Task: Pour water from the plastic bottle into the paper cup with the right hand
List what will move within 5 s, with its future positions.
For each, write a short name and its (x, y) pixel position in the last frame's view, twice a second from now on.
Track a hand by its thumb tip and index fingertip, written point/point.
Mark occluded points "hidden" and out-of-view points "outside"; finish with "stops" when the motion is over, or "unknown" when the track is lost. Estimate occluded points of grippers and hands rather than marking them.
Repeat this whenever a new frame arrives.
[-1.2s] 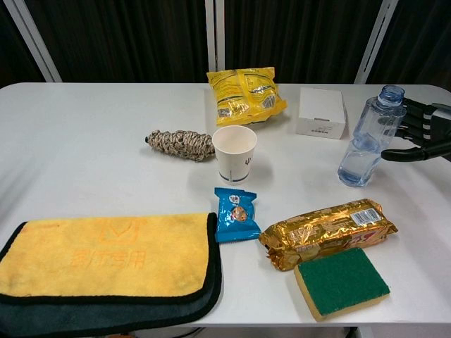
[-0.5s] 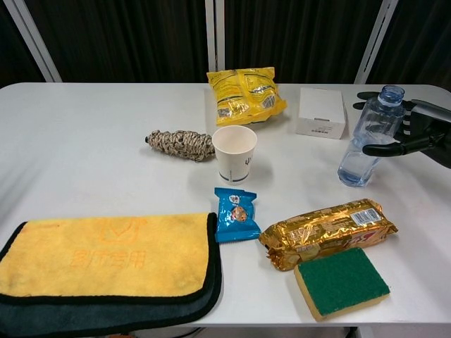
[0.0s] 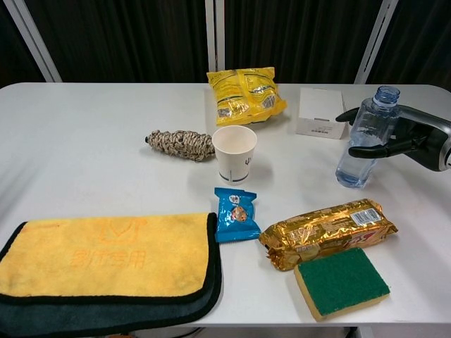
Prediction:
clear plastic water bottle: (368, 139) (374, 137) (382, 117) (371, 104) (329, 105) (305, 109) (295, 109) (290, 108) (283, 107) (277, 105) (273, 100)
right robot hand: (350, 151)/(337, 119) (351, 133)/(336, 124) (359, 112)/(352, 117) (344, 101)/(346, 107) (302, 115)/(307, 108) (282, 126)/(280, 113) (276, 129)/(268, 110) (273, 129)/(262, 107) (271, 127)/(257, 105) (268, 126)/(252, 102) (266, 121)/(249, 97)

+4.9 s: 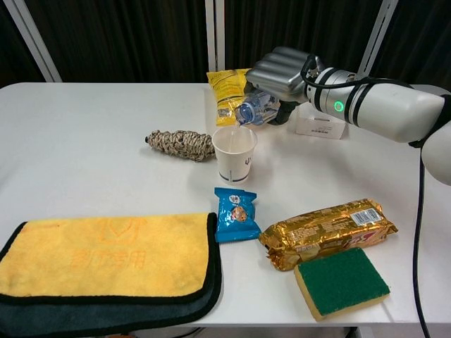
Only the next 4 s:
clear plastic water bottle: (273, 101) (272, 94) (279, 103) (294, 93) (333, 96) (372, 123) (380, 139) (384, 143) (388, 145)
right robot hand: (266, 122)/(249, 98) (266, 115)/(248, 91) (269, 125)/(254, 100) (272, 109)/(268, 94) (304, 99)/(306, 98) (345, 115)/(343, 121) (352, 134)/(346, 122) (359, 150)/(355, 103) (369, 159)/(369, 96)

